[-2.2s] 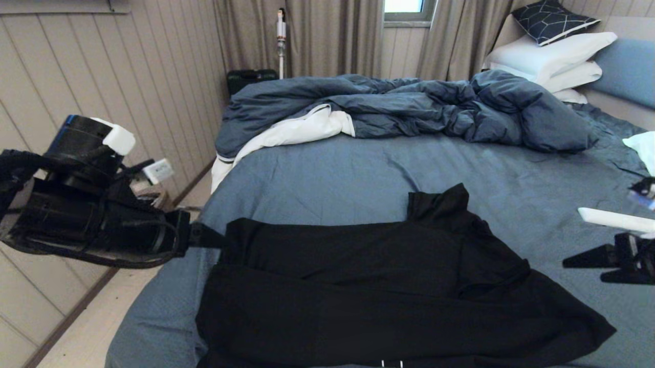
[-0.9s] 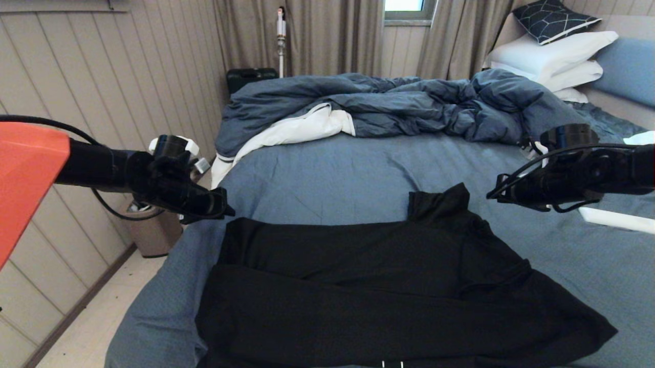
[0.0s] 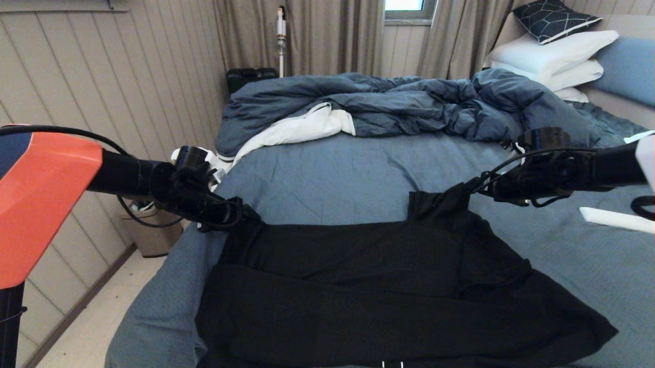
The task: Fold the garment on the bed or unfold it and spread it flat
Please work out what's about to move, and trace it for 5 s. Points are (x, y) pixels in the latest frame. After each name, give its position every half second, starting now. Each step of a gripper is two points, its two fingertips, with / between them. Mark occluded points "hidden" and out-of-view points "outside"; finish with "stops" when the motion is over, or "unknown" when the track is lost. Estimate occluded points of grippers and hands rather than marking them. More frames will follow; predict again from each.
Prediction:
robot's left gripper: (228, 235)/(259, 226) (239, 232)/(256, 227) (247, 229)/(248, 229) stops
robot's right gripper: (463, 190)/(495, 200) (461, 190)/(496, 200) (453, 187)/(487, 200) (448, 193)/(474, 202) (461, 184)/(462, 184) (469, 171)/(470, 172) (497, 191)/(498, 191) (523, 238)/(525, 238) (514, 275)/(527, 276) (503, 281)/(537, 282) (500, 278)/(541, 281)

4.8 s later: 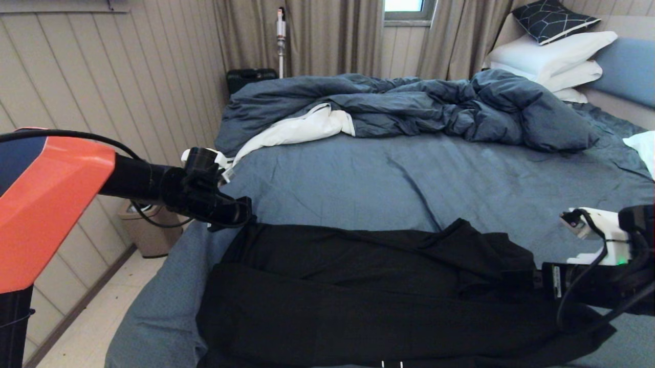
robot's right gripper: (501, 277)/(540, 279) (511, 260)/(557, 263) (529, 225)/(580, 231) (500, 218)/(521, 222) (474, 216)/(476, 216) (455, 218)/(472, 219) (446, 225)/(478, 226) (454, 227)/(461, 227) (458, 224)/(459, 224) (489, 264)/(490, 264) (499, 287)/(500, 287)

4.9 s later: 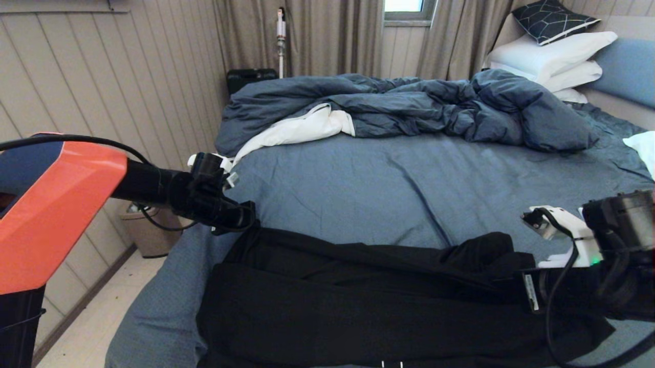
robot's right gripper: (498, 287)/(500, 287) (498, 273)/(499, 273) (476, 258)/(505, 256) (484, 251)/(487, 251) (483, 255)/(484, 255) (498, 277)/(500, 277) (521, 316)/(523, 316) (556, 313)/(557, 313) (501, 265)/(502, 265) (471, 268)/(473, 268) (488, 293)/(490, 293)

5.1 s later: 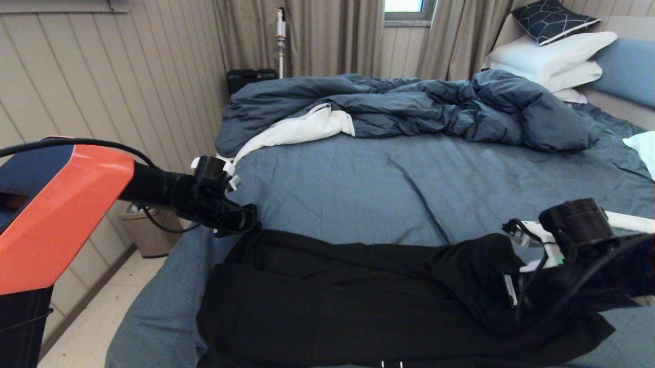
robot's left gripper: (256, 235)/(257, 235) (256, 235)/(257, 235) (256, 235)/(257, 235) (256, 235)/(257, 235) (256, 235)/(257, 235) (253, 224)/(254, 224) (242, 228)/(243, 227) (230, 239)/(231, 239) (225, 270)/(226, 270) (215, 287)/(217, 287) (215, 310)/(217, 310)
robot's right gripper: (493, 299)/(495, 299) (542, 353)/(544, 353) (532, 303)/(534, 303) (518, 296)/(520, 296) (559, 331)/(561, 331) (557, 310)/(559, 310) (545, 304)/(546, 304) (543, 305)/(545, 305) (547, 304)/(548, 304) (548, 300)/(550, 301) (545, 290)/(547, 291)

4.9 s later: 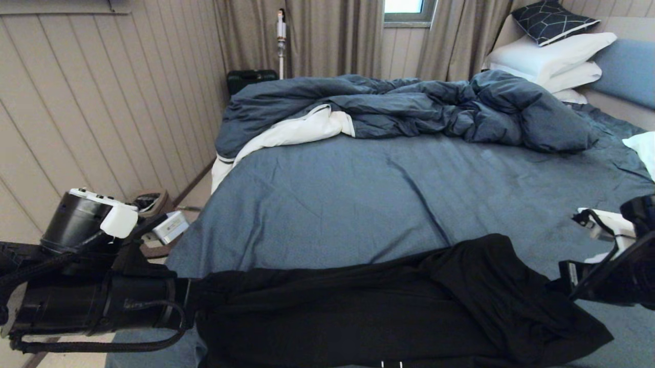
robot's left gripper: (216, 308)/(217, 308) (215, 329)/(216, 329) (204, 329)/(227, 332) (200, 281)/(240, 282) (236, 291)/(280, 290) (237, 316)/(283, 318) stops
robot's right gripper: (546, 292)/(548, 292) (539, 288)/(541, 288) (539, 288)/(540, 288) (530, 273)/(531, 274) (453, 255)/(454, 255) (412, 271)/(413, 271) (405, 278)/(417, 277) (408, 284)/(430, 283) (421, 288)/(423, 288) (424, 284)/(425, 284) (401, 277)/(427, 276)

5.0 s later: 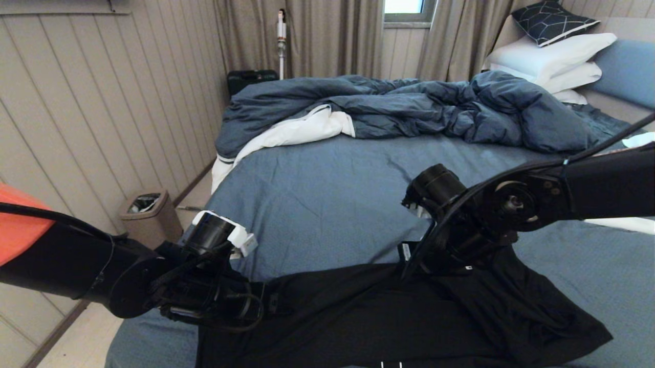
robot's right gripper: (401, 277)/(427, 276) (390, 280)/(431, 279) (389, 283)/(436, 282) (392, 284)/(442, 282) (398, 284)/(427, 283) (416, 281)/(417, 281) (427, 279)/(429, 279) (453, 297)/(455, 297) (416, 283)/(443, 282) (401, 284)/(442, 283) (418, 286)/(420, 286)

